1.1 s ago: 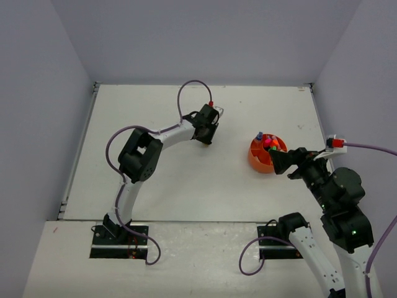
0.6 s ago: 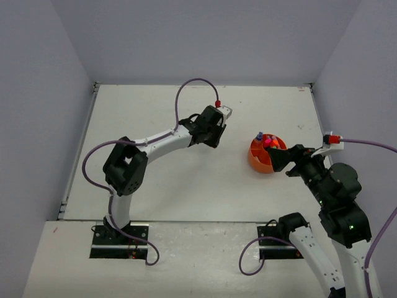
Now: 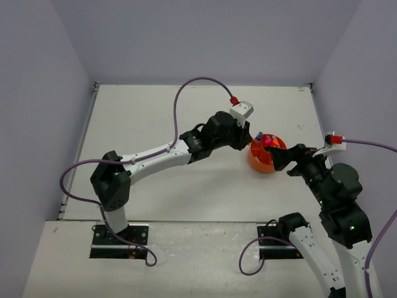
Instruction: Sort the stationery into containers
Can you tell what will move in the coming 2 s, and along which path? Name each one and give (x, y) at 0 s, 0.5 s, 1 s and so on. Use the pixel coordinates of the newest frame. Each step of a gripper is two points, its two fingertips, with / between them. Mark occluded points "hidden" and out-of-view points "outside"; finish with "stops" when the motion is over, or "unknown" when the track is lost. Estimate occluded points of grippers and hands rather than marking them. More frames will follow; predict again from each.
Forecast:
small tan eraser: hidden (259, 154) (262, 157) hidden (263, 163)
robot's left gripper: (247, 136)/(251, 139) (261, 146)/(264, 149) (263, 150)/(267, 153) (257, 147)/(268, 155) (177, 114)/(200, 114)
robot's right gripper: (271, 146)/(290, 148) (274, 148)/(292, 149) (274, 148)/(293, 149) (274, 148)/(293, 149) (276, 147)/(299, 150)

